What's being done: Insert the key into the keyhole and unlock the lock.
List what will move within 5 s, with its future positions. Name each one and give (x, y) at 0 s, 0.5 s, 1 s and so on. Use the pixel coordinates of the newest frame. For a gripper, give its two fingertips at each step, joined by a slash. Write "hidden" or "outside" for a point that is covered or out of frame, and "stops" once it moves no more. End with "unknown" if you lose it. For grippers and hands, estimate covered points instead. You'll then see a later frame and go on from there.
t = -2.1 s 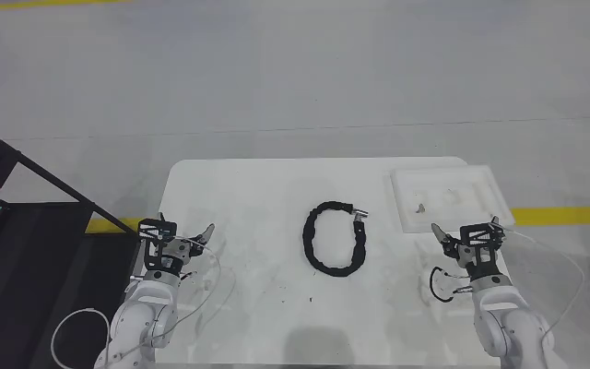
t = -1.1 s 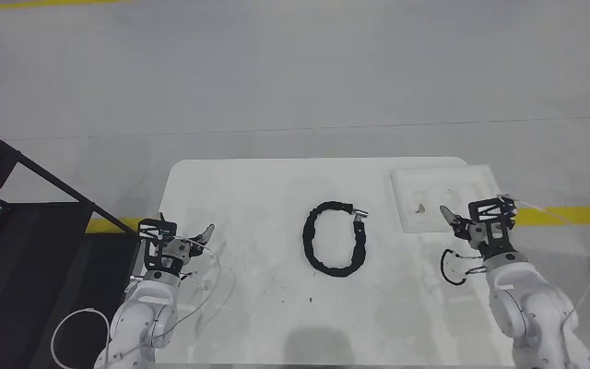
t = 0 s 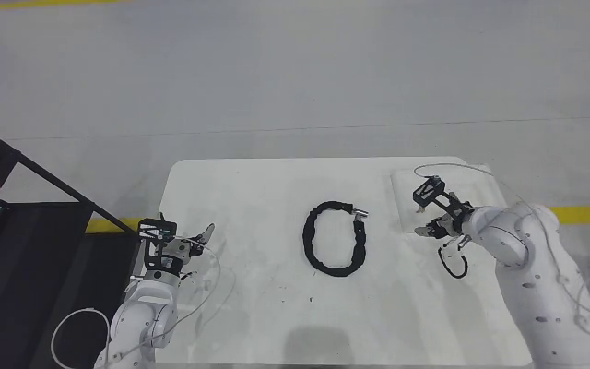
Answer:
small metal key: (420, 208) (420, 208) (420, 208) (420, 208) (421, 208) (421, 207) (419, 211) (406, 232) (395, 229) (384, 221) (373, 212)
right gripper: (415, 231)/(452, 193) (408, 224)/(438, 191) (416, 209)/(430, 191) (415, 208)/(427, 193) (417, 208)/(425, 196) (419, 208)/(424, 200) (419, 212)/(421, 206) (409, 233)/(411, 228) (399, 230)/(401, 226) (388, 222)/(390, 218) (378, 214)/(380, 209)

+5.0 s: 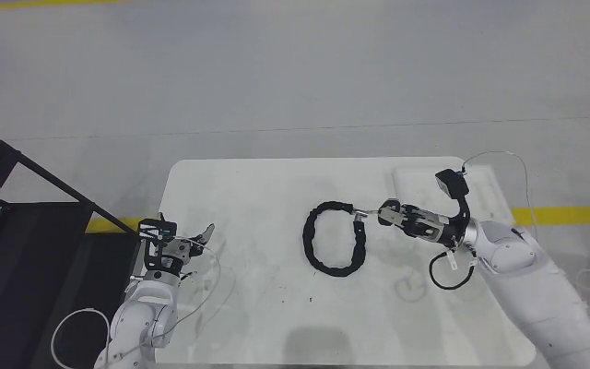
small metal key: (373, 212) (390, 208) (407, 205) stops
left gripper: (160, 213)/(214, 224) (200, 203)/(250, 223) (240, 192)/(286, 222) (286, 189)/(325, 224) (308, 186)/(342, 228) (335, 187)/(352, 237) (361, 190)/(361, 239) (364, 191)/(363, 235) (360, 193)/(359, 232) stops
right gripper: (378, 214)/(380, 209) (394, 210)/(397, 206) (411, 206)/(413, 203) stops

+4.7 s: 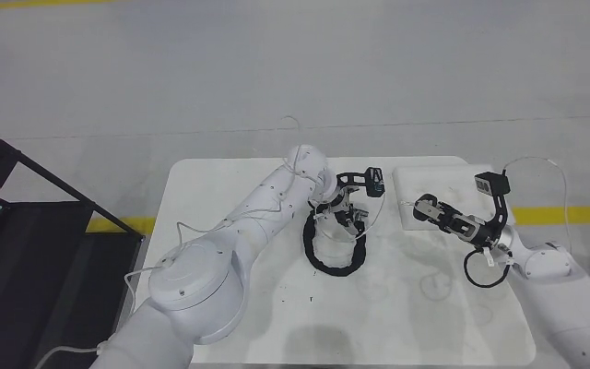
left gripper: (358, 189)/(356, 232) (355, 195)/(355, 231) (353, 201)/(354, 229) (352, 203)/(354, 229) (352, 204)/(355, 229) (352, 203)/(354, 225) (350, 206)/(351, 230) (351, 205)/(353, 228) (351, 205)/(354, 223) (349, 203)/(350, 219) (348, 202)/(349, 218)

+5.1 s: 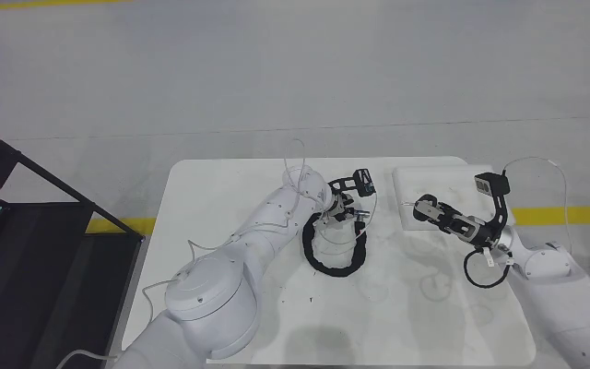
black chain lock: (335, 240) (335, 240) (335, 240) (335, 240) (335, 240) (335, 240) (335, 240) (335, 240) (334, 242) (340, 237) (338, 220)
left gripper: (348, 202)/(349, 218) (351, 202)/(353, 216) (354, 202)/(357, 215) (358, 194)/(358, 211) (355, 196)/(355, 212) (350, 200)/(352, 215) (348, 202)/(350, 218) (348, 204)/(349, 218) (348, 205)/(348, 216) (356, 196)/(357, 206) (351, 176)/(350, 185)

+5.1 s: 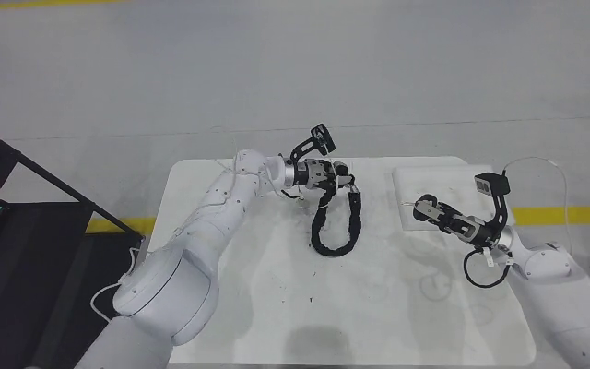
black chain lock: (336, 217) (331, 235) (334, 266) (319, 296) (310, 280) (310, 280) (310, 280) (310, 276) (312, 258) (322, 251) (338, 251)
left gripper: (349, 172)/(348, 181) (318, 210)/(314, 218) (319, 242)/(313, 250) (318, 248)/(313, 257) (305, 240)/(304, 251) (304, 239)/(305, 254) (302, 238)/(304, 253) (304, 232)/(305, 243) (311, 213)/(311, 222) (326, 205)/(326, 214) (347, 206)/(347, 215)

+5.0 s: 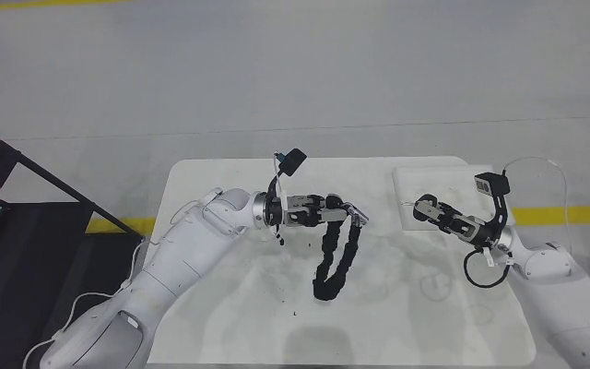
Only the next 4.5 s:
small metal key: (410, 204) (410, 204) (410, 204) (410, 204) (394, 219) (376, 224) (358, 222) (355, 215) (353, 200) (338, 210)
black chain lock: (338, 251) (343, 246) (342, 244) (326, 244) (320, 245) (314, 239) (307, 227) (303, 223) stops
left gripper: (347, 206)/(347, 215) (345, 203)/(345, 212) (345, 203)/(345, 212) (327, 209)/(327, 218) (320, 212)/(320, 220) (311, 204)/(312, 212) (300, 192)/(302, 199) (300, 186)/(302, 194) stops
right gripper: (414, 206)/(417, 202) (414, 206)/(417, 202) (414, 206)/(417, 202) (414, 206)/(417, 202) (399, 220)/(401, 216) (380, 225)/(382, 221) (363, 222)/(364, 218) (360, 217)/(361, 213) (357, 201)/(359, 198) (343, 212)/(345, 208)

